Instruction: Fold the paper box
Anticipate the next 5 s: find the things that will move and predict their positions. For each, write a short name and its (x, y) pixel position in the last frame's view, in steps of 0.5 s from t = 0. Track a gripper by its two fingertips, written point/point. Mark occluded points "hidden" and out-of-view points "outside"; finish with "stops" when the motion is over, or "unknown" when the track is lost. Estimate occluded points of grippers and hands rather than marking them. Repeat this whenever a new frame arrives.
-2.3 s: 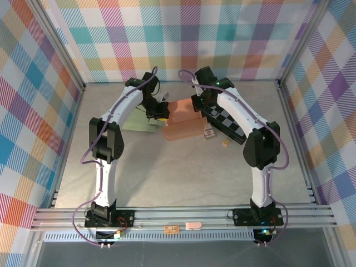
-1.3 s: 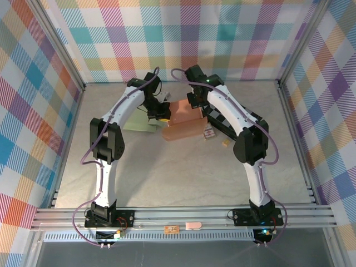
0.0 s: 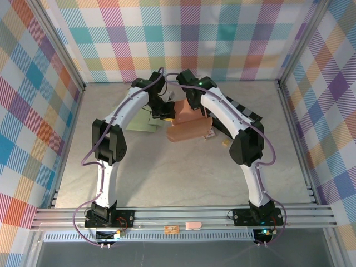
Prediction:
salmon-pink paper box: (189, 121) (187, 122) (188, 120) (189, 121) (188, 121) (187, 125) (185, 137) (184, 144) stops
robot's left gripper: (173, 120)/(174, 120) (171, 121)/(172, 121) (172, 119)/(172, 118) (172, 119)/(173, 119) (172, 119)/(173, 119) (172, 120)/(172, 120) (171, 129)/(171, 128) (169, 142)/(171, 142) (170, 139)/(172, 139) (170, 140)/(171, 139) (166, 138)/(174, 136)
robot's right gripper: (203, 101)/(206, 100) (200, 110)/(208, 108) (205, 110)/(206, 110) (205, 109)/(206, 109) (198, 109)/(210, 107) (199, 107)/(206, 106) (200, 116)/(201, 116) (199, 130)/(199, 129) stops

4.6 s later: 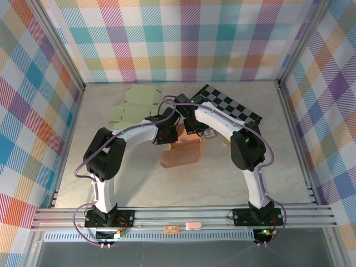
salmon-pink paper box: (183, 145) (183, 143) (182, 144) (182, 144) (182, 143) (181, 140) (180, 135) stops
robot's left gripper: (170, 140)/(171, 139) (166, 135)/(175, 134) (166, 135)/(171, 135) (167, 134)/(168, 134) (162, 135)/(170, 133) (160, 124)/(172, 120) (143, 121)/(154, 115) (140, 129)/(150, 124) (142, 131)/(153, 127) (143, 132)/(154, 127) (140, 131)/(151, 127)
robot's right gripper: (198, 130)/(199, 130) (199, 130)/(199, 130) (198, 130)/(199, 130) (198, 131)/(199, 130) (197, 131)/(198, 131) (198, 130)/(199, 130) (200, 144)/(200, 145) (189, 148)/(189, 149) (186, 154)/(187, 155) (186, 149)/(189, 160) (183, 109)/(194, 122)

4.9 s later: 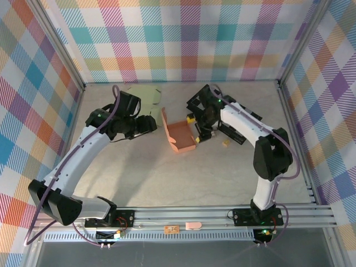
salmon-pink paper box: (179, 134) (179, 135) (180, 137) (186, 137) (184, 147) (183, 146) (183, 145) (183, 145) stops
robot's left gripper: (141, 132)/(153, 127) (131, 141)/(142, 137) (132, 142)/(143, 138) (132, 141)/(143, 138) (141, 149)/(152, 146) (146, 148)/(157, 146) (149, 145)/(160, 144) (154, 139)/(165, 138) (157, 134)/(167, 134) (161, 136)/(166, 136) (163, 135)/(164, 135)
robot's right gripper: (189, 124)/(196, 139) (160, 124)/(171, 126) (166, 127)/(166, 127) (184, 116)/(184, 116) (183, 128)/(183, 128) (182, 121)/(186, 131) (203, 119)/(215, 121) (197, 131)/(204, 129) (196, 132)/(202, 129) (196, 131)/(199, 130) (197, 130)/(197, 130)

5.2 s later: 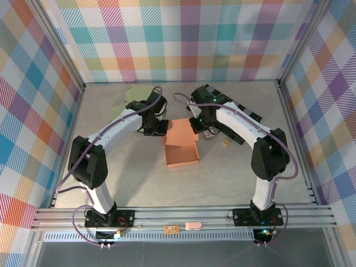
salmon-pink paper box: (181, 143) (179, 135) (177, 128) (176, 121) (178, 123) (180, 124) (180, 125) (180, 126) (180, 128) (182, 135) (185, 138)
robot's left gripper: (162, 134)/(163, 134) (162, 117)/(162, 117) (161, 118)/(161, 118) (161, 121)/(162, 121) (165, 124)/(165, 124) (165, 124)/(165, 124) (166, 125)/(166, 125) (166, 125)/(166, 125) (165, 127)/(168, 126) (160, 153)/(172, 149) (161, 147)/(173, 142)
robot's right gripper: (195, 130)/(196, 130) (191, 115)/(191, 115) (189, 116)/(189, 116) (189, 118)/(189, 118) (186, 122)/(195, 120) (187, 119)/(203, 126) (183, 112)/(189, 132) (186, 111)/(190, 131) (185, 115)/(189, 135) (191, 136)/(197, 155) (190, 138)/(196, 157)

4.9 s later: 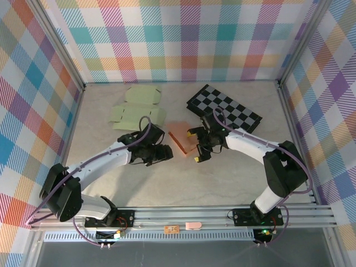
robot's left gripper: (158, 160)/(169, 157) (156, 128)/(169, 122) (162, 132)/(174, 126) (165, 141)/(175, 136) (164, 144)/(174, 140) (171, 125)/(178, 124) (168, 136)/(173, 136) (165, 131)/(172, 130) (166, 136)/(173, 135) (167, 139)/(174, 137) (168, 137)/(175, 134)
robot's right gripper: (190, 138)/(195, 157) (193, 128)/(202, 141) (187, 131)/(193, 135) (186, 134)/(192, 138) (188, 138)/(193, 141) (186, 137)/(190, 139) (187, 142)/(190, 143) (189, 141)/(193, 142) (193, 147)/(200, 150) (196, 144)/(204, 148) (198, 144)/(208, 150)

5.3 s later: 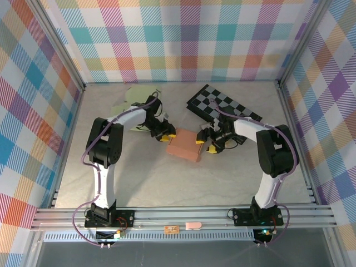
robot's left gripper: (169, 139)/(174, 137) (170, 139)/(173, 138) (168, 140)/(170, 139) (166, 140)/(169, 138) (155, 132)/(162, 123) (161, 120)/(172, 118) (174, 127)/(181, 142) (183, 138)/(186, 153) (183, 140)/(186, 153) (182, 144)/(184, 156) (182, 148)/(184, 158)
robot's right gripper: (197, 143)/(206, 150) (196, 142)/(205, 149) (193, 140)/(201, 147) (189, 135)/(193, 140) (191, 132)/(194, 138) (194, 131)/(196, 139) (196, 136)/(199, 144) (197, 139)/(199, 146) (197, 138)/(199, 146) (196, 139)/(201, 150) (200, 135)/(206, 150)

